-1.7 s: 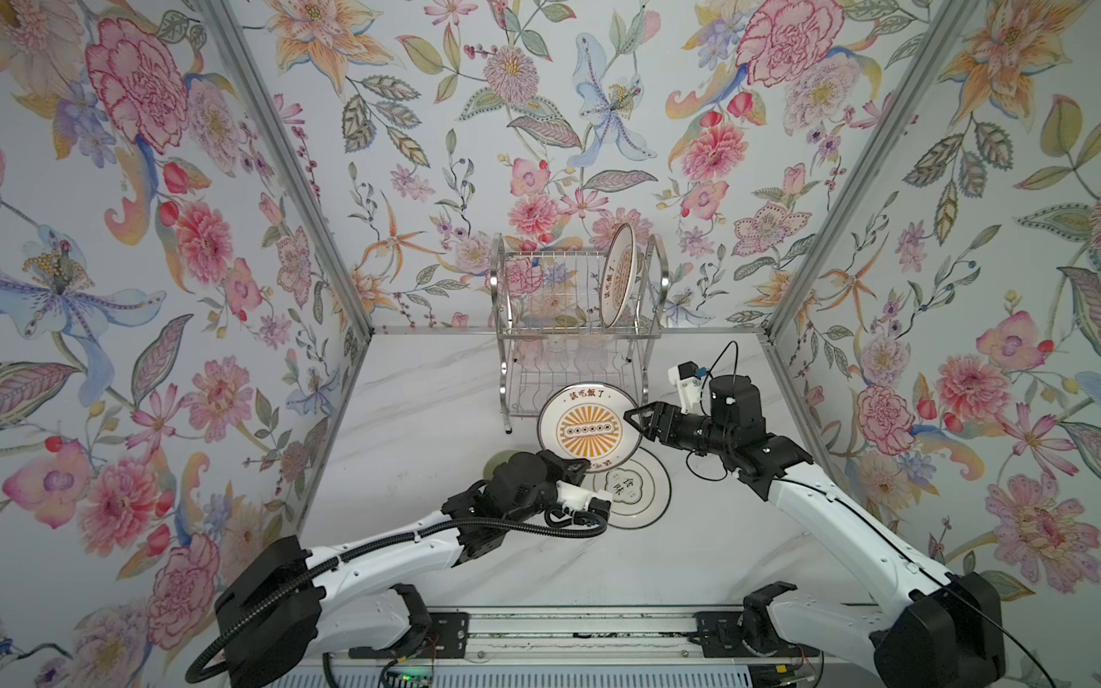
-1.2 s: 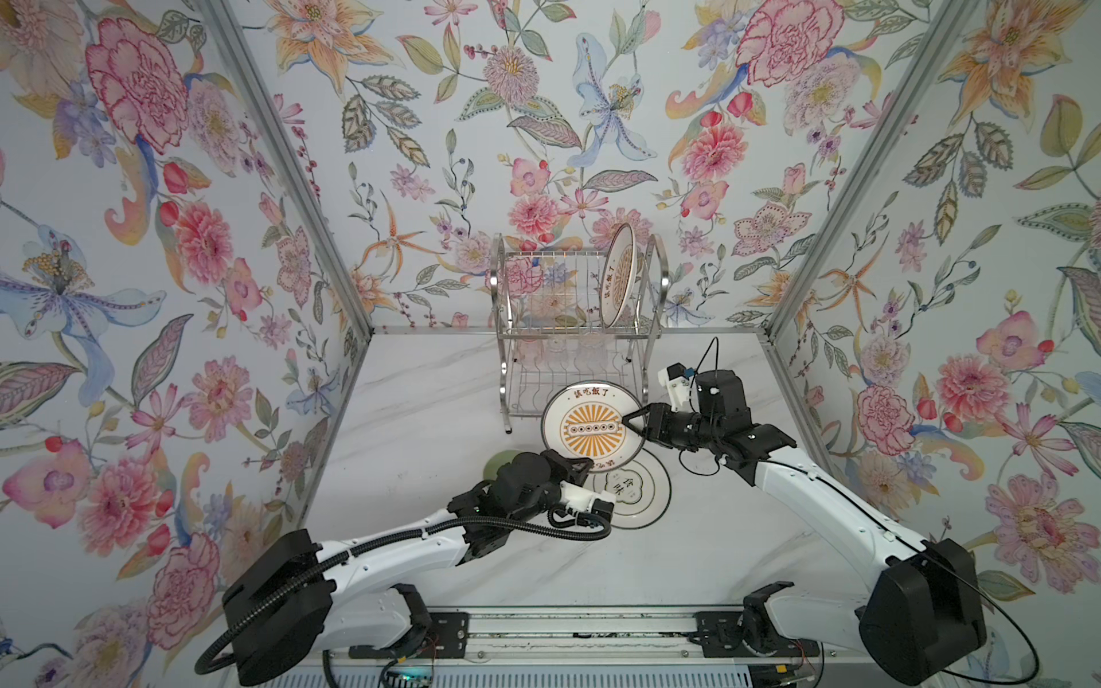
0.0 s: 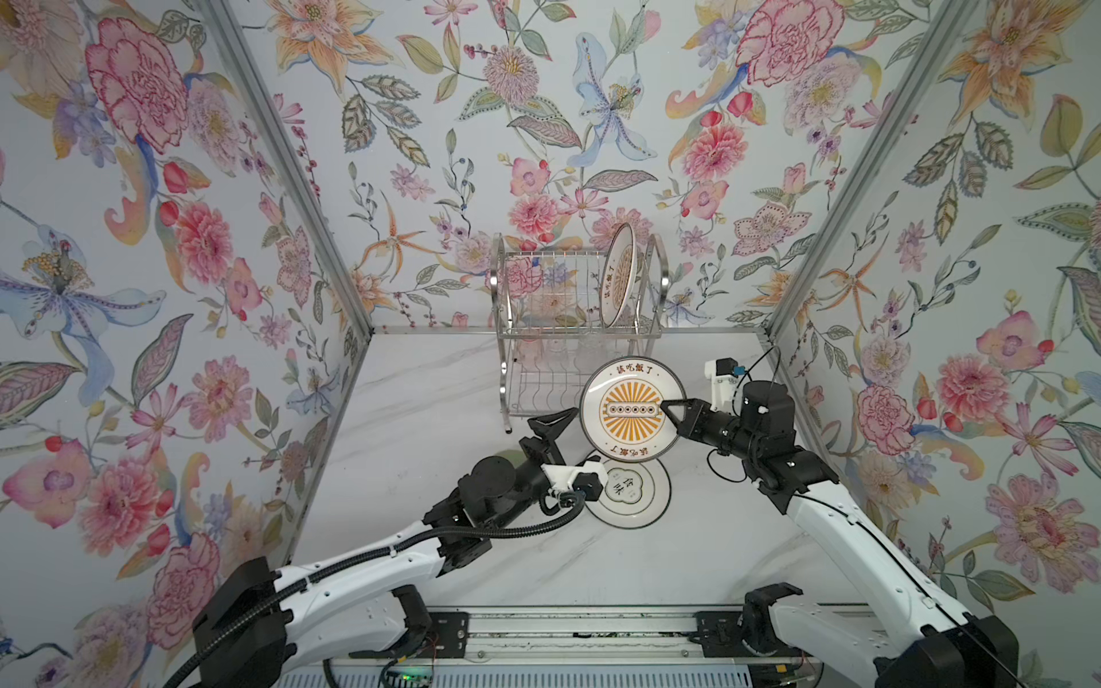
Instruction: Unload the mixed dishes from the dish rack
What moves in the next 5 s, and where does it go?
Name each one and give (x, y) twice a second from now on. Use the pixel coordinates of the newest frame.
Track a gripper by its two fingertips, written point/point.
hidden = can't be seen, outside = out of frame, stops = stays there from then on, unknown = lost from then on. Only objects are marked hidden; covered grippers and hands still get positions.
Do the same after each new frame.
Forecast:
white plate with orange sunburst: (631, 409) (639, 446) (638, 474) (632, 481) (630, 486) (630, 487) (625, 487) stops
robot's left gripper: (578, 412)/(598, 457) (528, 399)/(570, 440) (517, 399)/(555, 435) (527, 393)/(563, 429) (533, 387)/(569, 422) (541, 372)/(577, 407) (542, 349)/(581, 383) (545, 339)/(585, 371) (580, 304)/(621, 336) (608, 289)/(637, 307) (611, 287)/(631, 297)
robot's right gripper: (663, 405)/(665, 405) (673, 444)/(675, 445) (664, 466)/(666, 468) (657, 476)/(659, 477) (654, 478)/(660, 482) (655, 479)/(667, 486) (652, 478)/(669, 487) (645, 476)/(668, 485) (657, 437)/(693, 439) (667, 429)/(707, 422) (673, 423)/(713, 417)

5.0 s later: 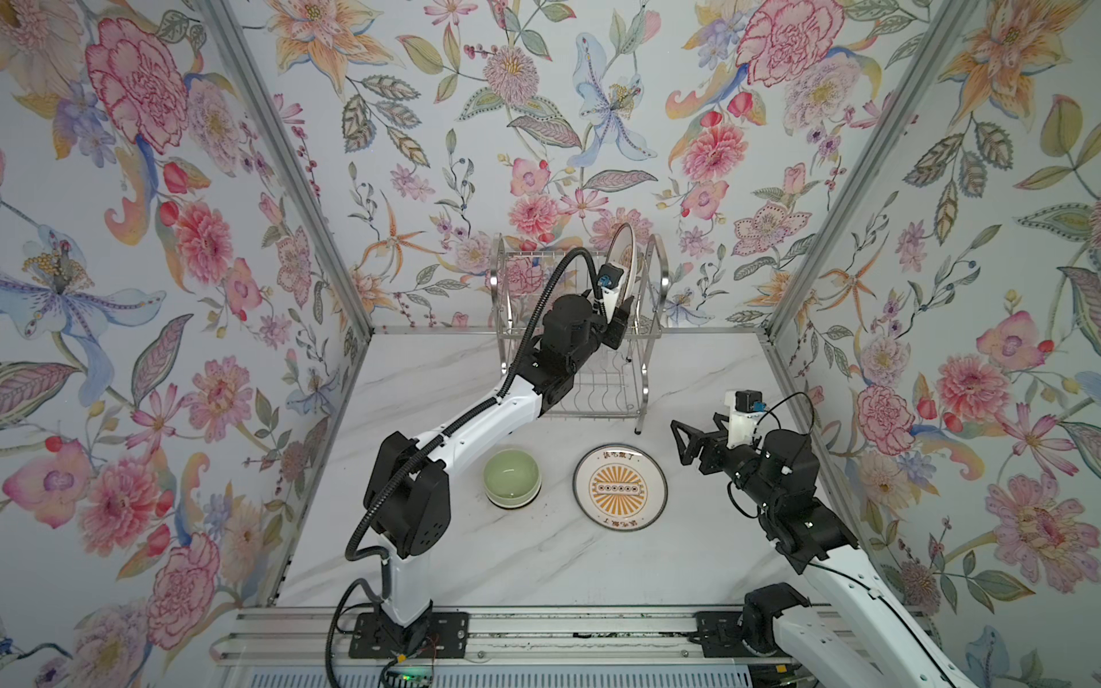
white plate with orange sunburst: (618, 275) (617, 274) (616, 273) (616, 272) (615, 260) (615, 248) (612, 246) (604, 312) (585, 376) (585, 414) (597, 423)
robot's left gripper: (611, 287)/(631, 297) (616, 284)/(629, 290) (618, 284)/(628, 289) (620, 286)/(624, 288) (618, 287)/(622, 288) (621, 282)/(625, 284) (613, 278)/(617, 281) (592, 341)/(596, 346) (580, 419)/(582, 423) (578, 450)/(579, 454) (591, 454)/(590, 457)
robot's right gripper: (673, 423)/(713, 417) (674, 423)/(713, 417) (676, 422)/(716, 417) (678, 422)/(717, 417) (676, 422)/(715, 416) (676, 421)/(715, 416) (674, 419)/(711, 414) (679, 403)/(710, 406) (696, 395)/(719, 408) (680, 390)/(697, 403) (638, 403)/(653, 413)

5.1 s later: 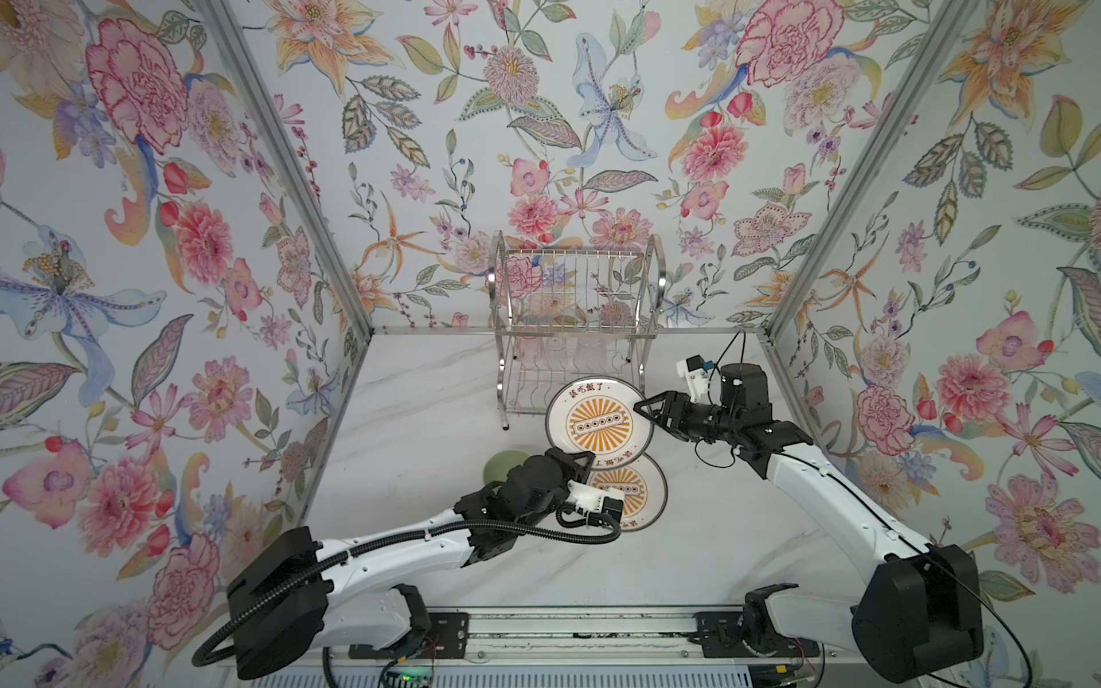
white plate with orange sunburst: (600, 423) (604, 428) (626, 434) (648, 439) (644, 463) (636, 474) (630, 484) (631, 486) (624, 485) stops
robot's left gripper: (593, 454)/(592, 458) (596, 458)/(595, 462) (602, 423)/(602, 455) (577, 393)/(599, 439) (543, 385)/(576, 430) (547, 406)/(577, 448) (547, 409)/(576, 450) (543, 409)/(574, 449) (535, 405)/(567, 443) (513, 396)/(548, 426) (474, 378)/(513, 396)
robot's right gripper: (635, 406)/(648, 415) (636, 415)/(639, 417) (656, 403)/(657, 404) (692, 422)/(694, 423) (675, 462)/(677, 463) (666, 470)/(668, 471) (664, 473)/(666, 475) (661, 474)/(673, 480) (648, 472)/(667, 478) (643, 461)/(668, 467) (647, 438)/(687, 432)

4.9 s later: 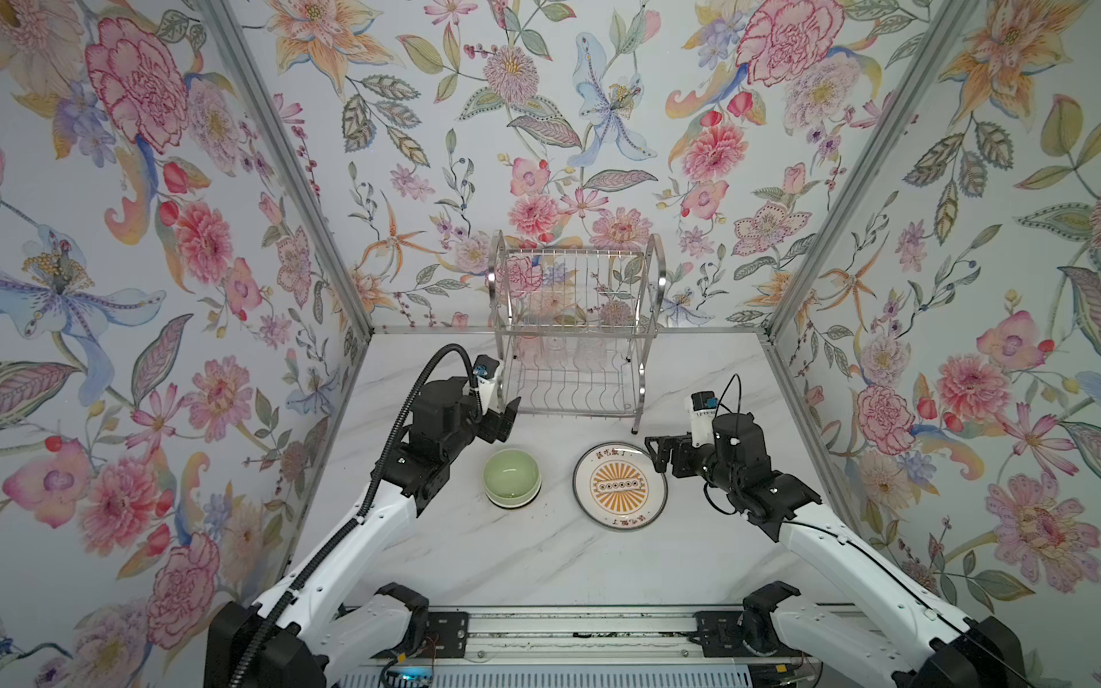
robot's left gripper: (479, 380)/(518, 400) (479, 387)/(512, 399) (494, 385)/(514, 391) (499, 378)/(508, 380) (499, 380)/(506, 380) (507, 384)/(513, 383) stops
robot's right gripper: (646, 441)/(686, 437) (642, 443)/(682, 426) (645, 440)/(685, 423) (650, 440)/(692, 424) (652, 443)/(694, 427) (650, 443)/(692, 426) (628, 434)/(666, 412) (598, 408)/(633, 384) (587, 384)/(620, 361) (585, 362)/(618, 340) (581, 351)/(613, 330)

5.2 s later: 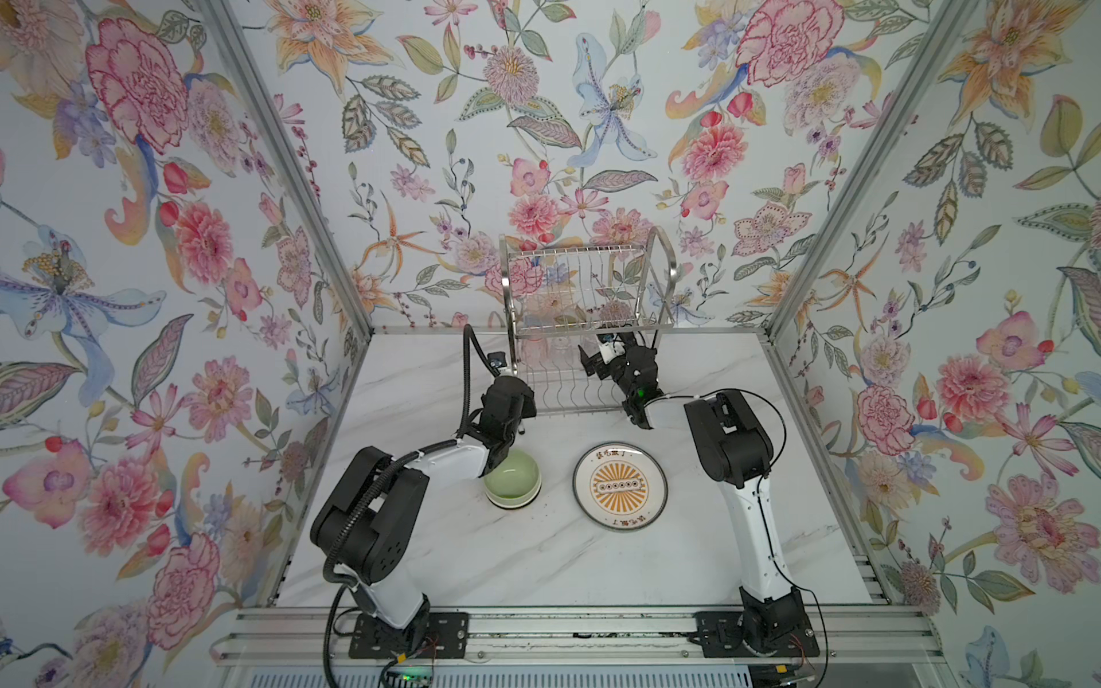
clear cup: (597, 349) (596, 349) (596, 348) (595, 348) (597, 350) (599, 357) (603, 366) (614, 384) (632, 391) (643, 398) (650, 406)
robot's left gripper: (514, 385)/(520, 384) (514, 384)/(520, 383) (513, 384)/(520, 383) (514, 385)/(520, 383) (514, 384)/(520, 383) (514, 384)/(520, 383) (510, 382)/(516, 381) (500, 384)/(506, 383) (485, 384)/(513, 381) (485, 364)/(528, 373) (545, 378)/(578, 411)
robot's right gripper: (579, 345)/(611, 326) (575, 338)/(607, 319) (572, 344)/(598, 325) (573, 343)/(596, 326) (579, 348)/(601, 330) (581, 361)/(603, 342) (581, 373)/(604, 350) (587, 395)/(610, 371) (603, 398)/(628, 376) (627, 393)/(647, 390) (635, 382)/(645, 396)

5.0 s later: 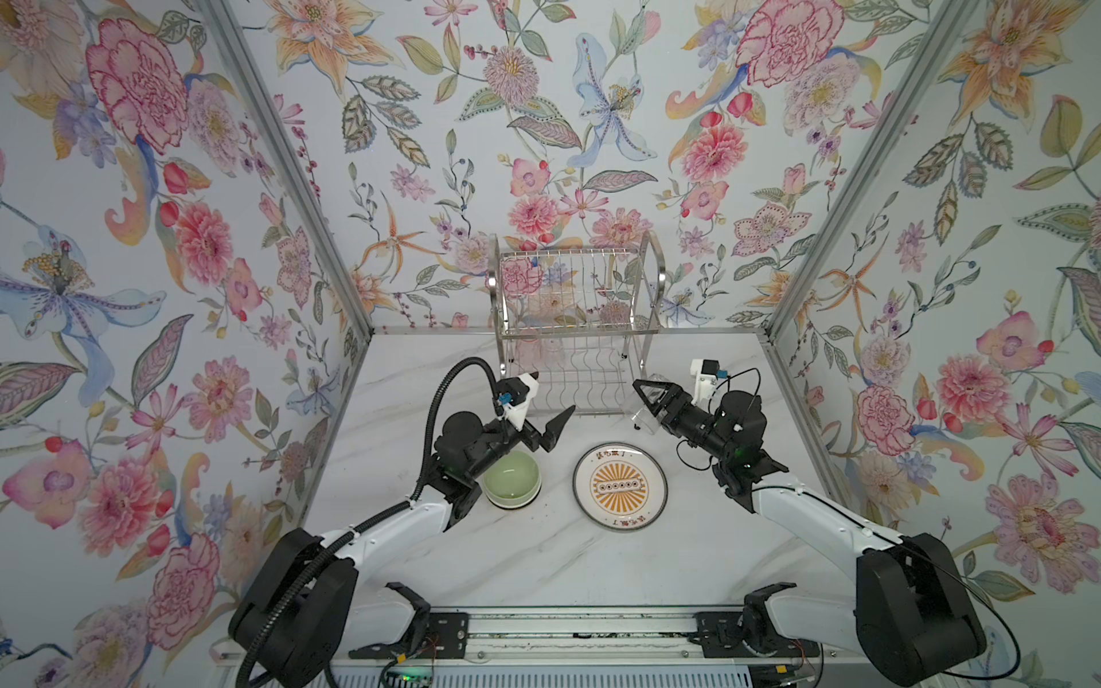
clear cup: (650, 406) (649, 408) (647, 408) (638, 408) (635, 409) (624, 412) (585, 410) (525, 379) (430, 382) (403, 409) (391, 425)
robot's left gripper: (539, 375)/(574, 407) (596, 393)/(620, 424) (617, 391)/(634, 414) (626, 394)/(633, 402) (626, 388)/(630, 392) (623, 389)/(626, 392) (588, 386)/(591, 388) (491, 370)/(496, 372) (404, 377)/(409, 377) (381, 411)/(385, 411) (371, 429)/(375, 429)
robot's right gripper: (636, 383)/(645, 396) (634, 385)/(642, 402) (634, 382)/(639, 399) (628, 381)/(634, 397) (633, 375)/(637, 389) (642, 374)/(650, 390) (646, 384)/(668, 384) (619, 412)/(651, 387) (596, 434)/(625, 400) (586, 444)/(613, 408) (587, 450)/(614, 413)

